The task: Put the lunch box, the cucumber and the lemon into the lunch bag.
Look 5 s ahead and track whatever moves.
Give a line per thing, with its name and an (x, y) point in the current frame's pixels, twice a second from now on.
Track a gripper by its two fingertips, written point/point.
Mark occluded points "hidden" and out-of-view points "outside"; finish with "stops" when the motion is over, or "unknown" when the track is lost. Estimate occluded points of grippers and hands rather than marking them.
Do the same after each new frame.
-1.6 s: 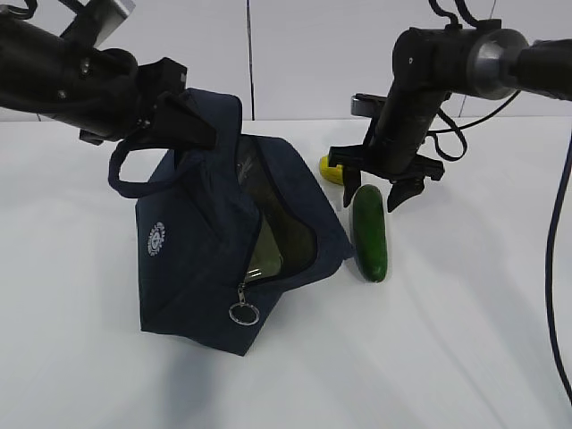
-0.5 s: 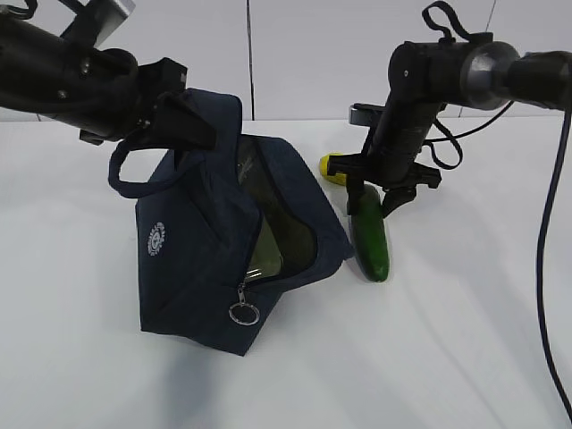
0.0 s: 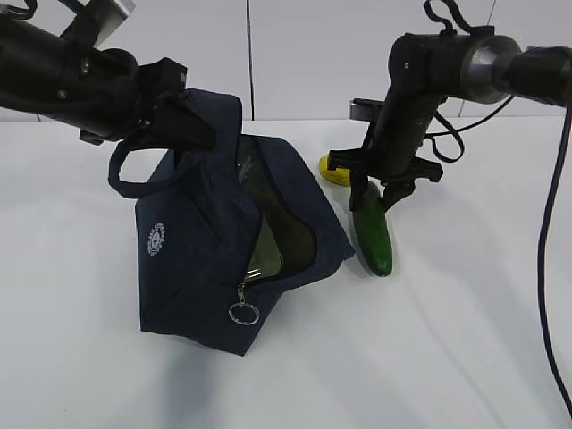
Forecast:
green cucumber: (372, 229) (349, 175) (327, 144) (307, 146) (288, 152) (276, 175) (264, 197) (253, 217) hidden hidden hidden
robot's right gripper: (353, 210)/(377, 213) (333, 144)/(357, 147) (300, 103)/(323, 111) (273, 100)/(296, 109) (258, 128)/(281, 140) (233, 153)/(251, 167) (228, 154)/(245, 167) (220, 162)/(240, 175) (215, 163)/(240, 179) (246, 132)/(263, 153) (303, 124)/(321, 126)

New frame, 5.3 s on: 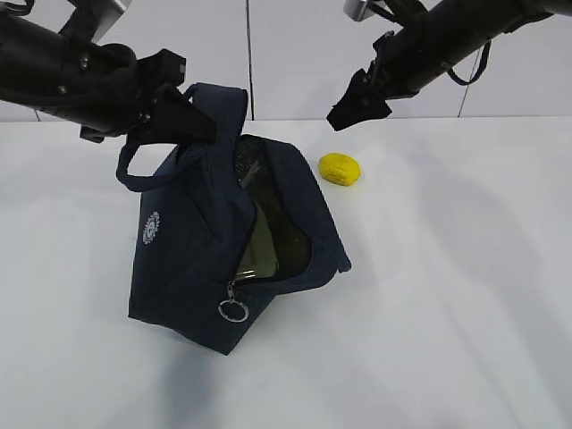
yellow lemon: (340, 169) (340, 169) (340, 169) (337, 168) (334, 169) (332, 169) (330, 171) (329, 148) (320, 123) (299, 129) (277, 148)
robot's right gripper: (331, 125)/(346, 111) (333, 157)/(347, 137) (334, 176)/(349, 157) (326, 176)/(342, 159) (323, 178)/(340, 163) (324, 175)/(338, 164) (325, 175)/(337, 164) (319, 143)/(332, 134) (322, 132)/(333, 130) (297, 93)/(308, 100) (266, 123)/(280, 129)

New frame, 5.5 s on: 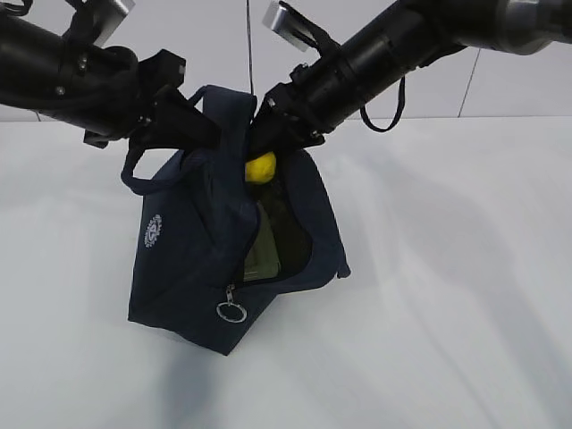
yellow lemon: (255, 166) (272, 202) (287, 233) (285, 233) (279, 232) (277, 232) stops
robot's left gripper: (222, 143)/(222, 143) (222, 142)/(222, 142) (224, 141)/(224, 141) (223, 141)/(223, 141) (218, 149)/(218, 149) (217, 151)/(217, 151) stops
robot's right gripper: (241, 155)/(255, 156) (242, 157)/(257, 159) (239, 158)/(260, 159) (278, 129)/(302, 128) (351, 132)/(381, 123) (360, 197)/(382, 204) (334, 166)/(352, 182) (317, 189)/(331, 210) (307, 185)/(320, 207) (302, 184)/(316, 204) (301, 195)/(310, 206)

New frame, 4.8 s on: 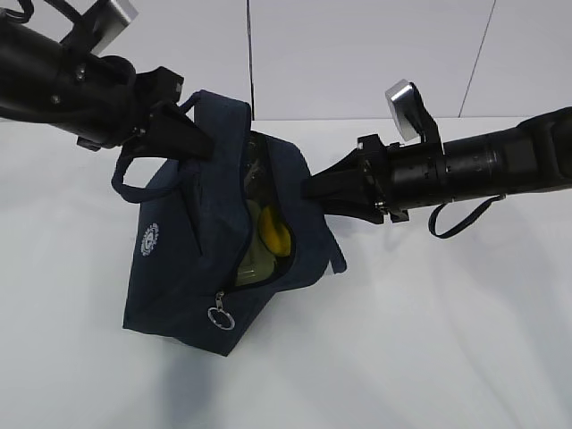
navy lunch bag: (225, 228) (226, 227) (235, 227) (274, 223) (319, 212) (340, 220) stops
yellow lemon: (273, 231) (272, 230) (277, 227) (302, 215) (327, 198) hidden hidden hidden hidden hidden hidden
pale green lunch box: (242, 247) (242, 246) (250, 246) (275, 248) hidden hidden hidden hidden hidden (350, 247) (353, 243)
robot's left gripper: (215, 154)/(215, 154) (215, 154)/(215, 154) (218, 152)/(218, 152) (258, 151)/(258, 151) (295, 156)/(295, 156) (309, 163)/(309, 163) (309, 163)/(309, 163) (304, 159)/(304, 159) (302, 161)/(302, 161) stops
robot's right gripper: (300, 190)/(310, 203) (307, 201)/(309, 204) (308, 201)/(309, 201) (338, 175)/(338, 175) (366, 151)/(366, 151) (374, 154)/(374, 154) (374, 156)/(374, 156) (372, 158)/(372, 158) (368, 154)/(369, 154) (356, 153)/(370, 158) (371, 149)/(381, 149)

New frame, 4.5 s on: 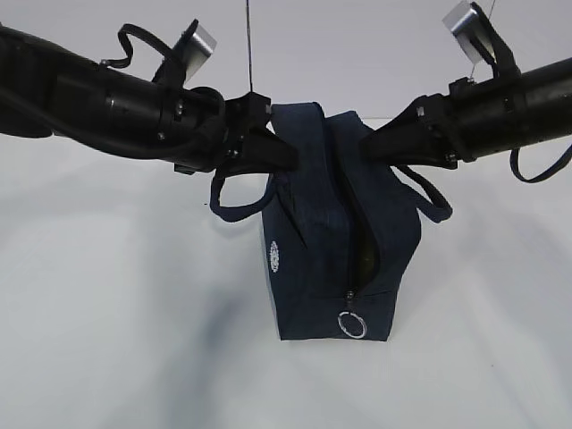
robot's right gripper: (357, 152)/(370, 157) (369, 150)/(379, 151) (430, 135)/(444, 131) (459, 243)/(471, 227) (432, 352)/(444, 325) (414, 331)/(428, 304) (380, 375)/(386, 340) (378, 334)/(384, 300) (381, 334)/(388, 300) (374, 353)/(379, 319) (370, 355)/(374, 322)

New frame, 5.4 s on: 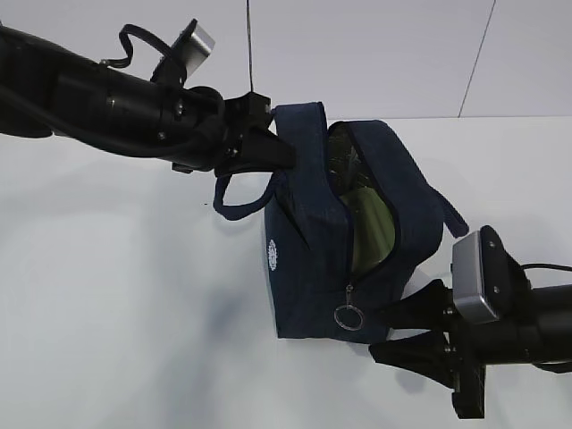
robot's right gripper: (369, 353)/(373, 321) (354, 364)/(357, 331) (341, 352)/(347, 322) (332, 343)/(339, 318) (327, 355)/(334, 330) (323, 338)/(330, 315) (324, 333)/(329, 317) (324, 333)/(329, 317) (323, 332)/(329, 316) (320, 317)/(325, 302) (323, 319)/(329, 304)

